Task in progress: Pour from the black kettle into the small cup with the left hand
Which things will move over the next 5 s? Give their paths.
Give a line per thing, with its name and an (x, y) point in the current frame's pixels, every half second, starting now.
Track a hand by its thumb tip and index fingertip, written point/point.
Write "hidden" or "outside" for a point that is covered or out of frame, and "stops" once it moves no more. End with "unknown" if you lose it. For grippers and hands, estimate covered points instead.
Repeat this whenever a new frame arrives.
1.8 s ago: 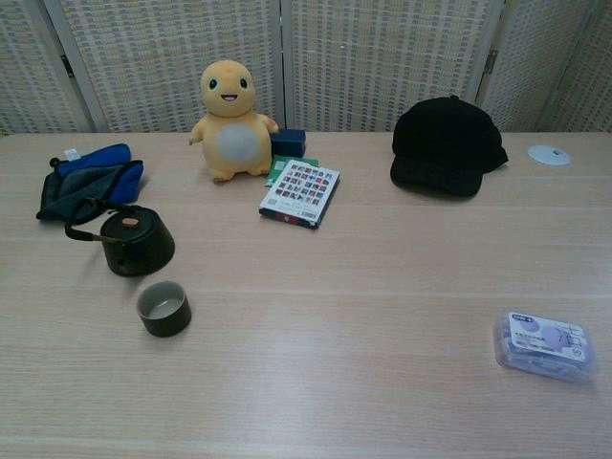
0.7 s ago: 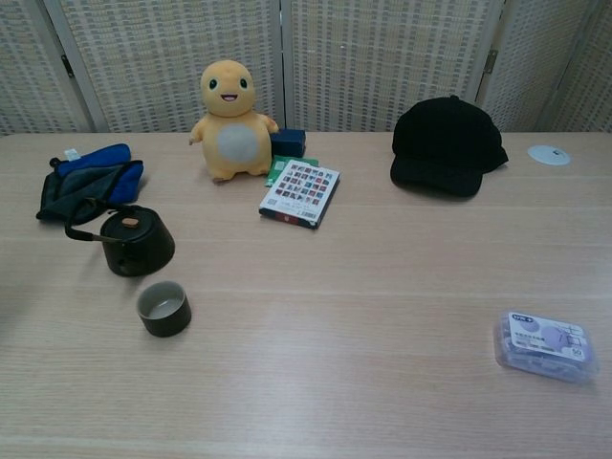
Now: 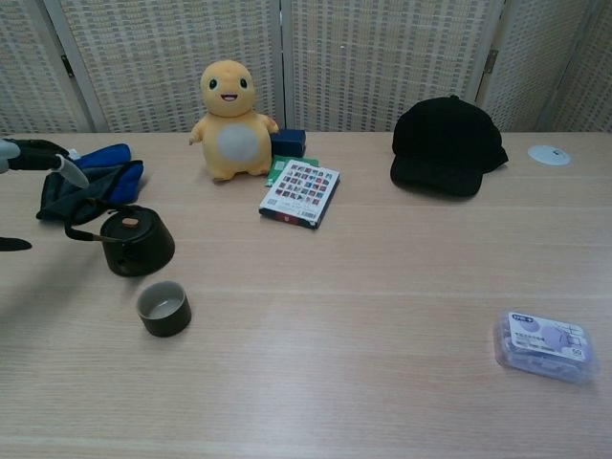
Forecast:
black kettle: (130, 239) (130, 239) (130, 240) (129, 245) (129, 248) (129, 250) (129, 250) (129, 250) (129, 250) (129, 249) (115, 244)
five-fingered robot hand: (30, 246)/(86, 186) (45, 231)/(100, 186) (44, 230)/(94, 200) (23, 244)/(72, 219) (28, 249)/(85, 211) (66, 250)/(127, 193) (115, 254)/(169, 199) (137, 248)/(189, 195) (152, 247)/(206, 195) (153, 249)/(204, 199) (146, 240)/(187, 191)

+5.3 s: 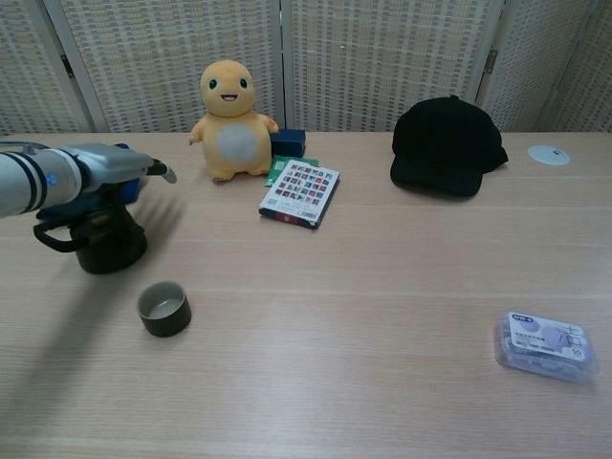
five-fingered robot hand: (142, 230)/(174, 182) (116, 215)/(150, 167) (76, 208)/(121, 160) (17, 236)/(60, 202) (10, 259)/(69, 211) (4, 262)/(63, 210) (9, 273)/(70, 221) (16, 282)/(76, 232) (11, 287)/(72, 238) (17, 293)/(76, 244) (19, 298)/(76, 248)

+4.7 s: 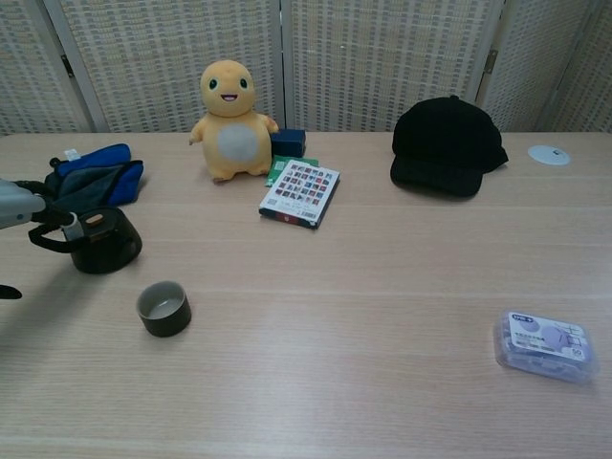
black kettle: (97, 240) (96, 241) (96, 242) (94, 243) (92, 245) (93, 246) (92, 248) (91, 250) (88, 261) (77, 251) (64, 229)
five-fingered robot hand: (20, 296)/(77, 246) (19, 299)/(75, 250) (19, 300)/(75, 252) (22, 304)/(77, 258) (25, 311)/(76, 268) (22, 316)/(71, 276) (30, 311)/(60, 280) (49, 305)/(51, 273) (89, 268)/(53, 242) (106, 216)/(48, 207) (99, 180)/(36, 179)

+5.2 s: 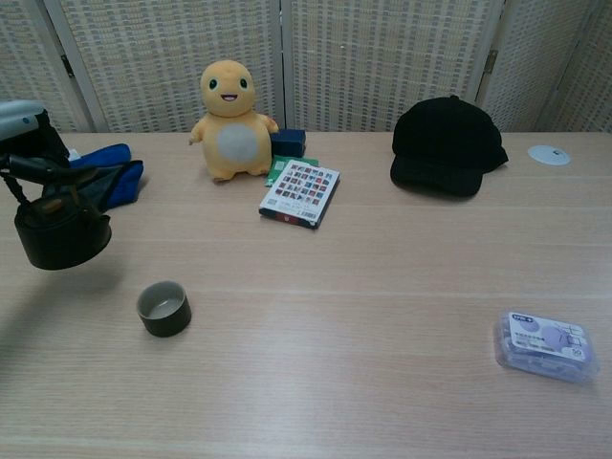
black kettle: (60, 221) (51, 216) (54, 213) (78, 226) (114, 245) (109, 243) (108, 243) (113, 245) (109, 238) (114, 239) (119, 240)
five-fingered robot hand: (96, 171)/(31, 168) (90, 169)/(23, 161) (95, 171)/(24, 158) (117, 184)/(52, 172) (159, 208)/(93, 193) (161, 214)/(97, 195) (160, 219)/(98, 198) (160, 229)/(102, 206) (153, 233)/(102, 209) (159, 235)/(108, 211) (164, 240)/(113, 216)

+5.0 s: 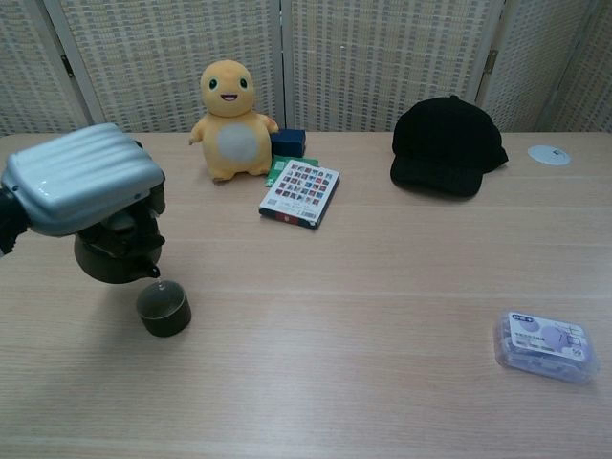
black kettle: (119, 240) (119, 239) (121, 237) (123, 242) (125, 231) (124, 228) (123, 229) (121, 228) (119, 225) (102, 221) (100, 227)
five-fingered robot hand: (164, 240)/(113, 216) (164, 242)/(114, 218) (165, 243)/(116, 219) (168, 252)/(121, 229) (166, 249)/(121, 228) (166, 245)/(120, 224) (167, 238)/(117, 217) (166, 223)/(112, 202) (164, 200)/(102, 181) (152, 186)/(88, 175) (146, 182)/(83, 178)

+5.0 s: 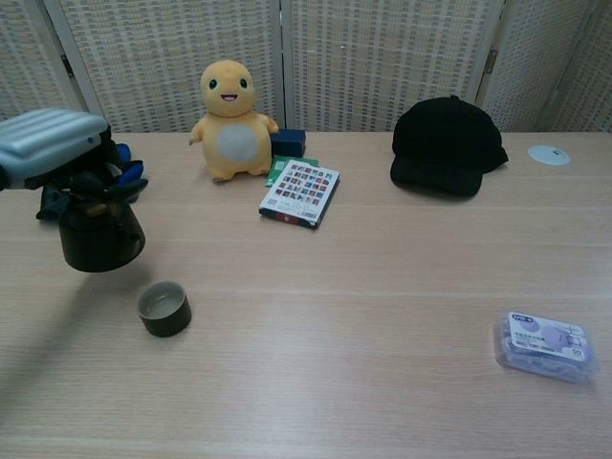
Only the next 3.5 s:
black kettle: (100, 227) (98, 230) (98, 232) (94, 238) (93, 247) (95, 251) (91, 255) (91, 255)
five-fingered robot hand: (146, 182)/(83, 178) (144, 184)/(80, 181) (142, 186)/(78, 185) (142, 191)/(88, 187) (136, 200)/(100, 196) (133, 211)/(96, 205) (124, 212)/(91, 203) (78, 213)/(84, 170)

